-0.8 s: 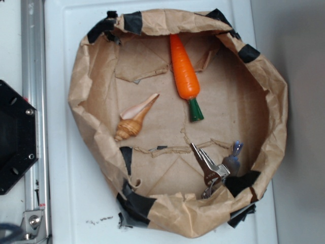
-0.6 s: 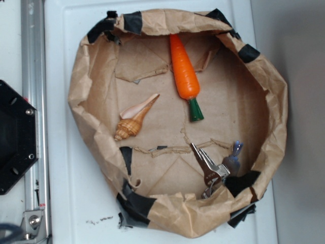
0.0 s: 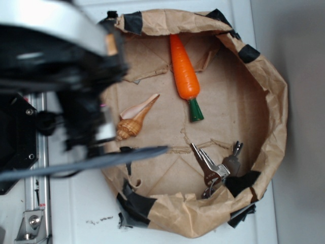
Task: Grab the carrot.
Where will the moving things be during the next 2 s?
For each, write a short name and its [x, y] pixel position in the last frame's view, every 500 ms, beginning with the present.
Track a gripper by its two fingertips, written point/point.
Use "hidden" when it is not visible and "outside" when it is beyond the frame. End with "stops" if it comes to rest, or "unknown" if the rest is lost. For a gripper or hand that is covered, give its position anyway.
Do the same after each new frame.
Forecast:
orange toy carrot: [185, 75] [185, 75] [183, 72] [181, 70] [179, 68]
brown spiral seashell: [135, 118] [135, 117] [137, 113] [139, 108] [141, 105]
black robot gripper: [104, 99]/[76, 114] [206, 103]/[171, 111] [200, 87]/[173, 99] [194, 71]/[174, 88] [190, 61]/[176, 81]

